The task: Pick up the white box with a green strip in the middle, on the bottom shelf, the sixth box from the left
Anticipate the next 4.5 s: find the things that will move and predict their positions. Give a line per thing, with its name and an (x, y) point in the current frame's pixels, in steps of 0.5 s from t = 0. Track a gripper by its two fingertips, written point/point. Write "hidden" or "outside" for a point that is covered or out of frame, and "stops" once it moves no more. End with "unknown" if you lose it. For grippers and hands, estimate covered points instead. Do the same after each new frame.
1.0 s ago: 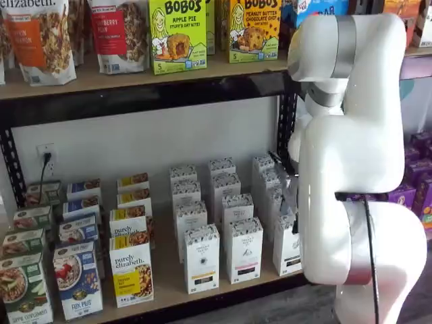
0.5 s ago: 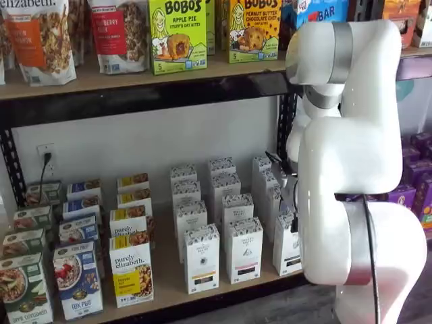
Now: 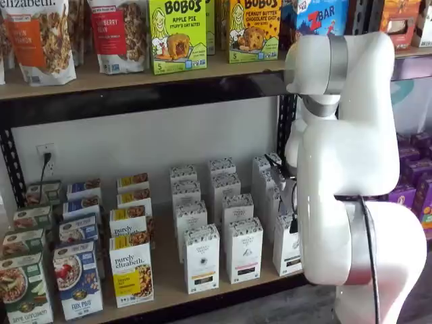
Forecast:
robot gripper: (293, 234)/(319, 228) (293, 235)/(319, 230) (293, 239)/(319, 233) (293, 240)/(319, 235) (292, 240)/(316, 235) (291, 240)/(314, 235) (292, 241)/(315, 236) (294, 243)/(318, 238) (294, 243)/(319, 238) (294, 241)/(321, 236)

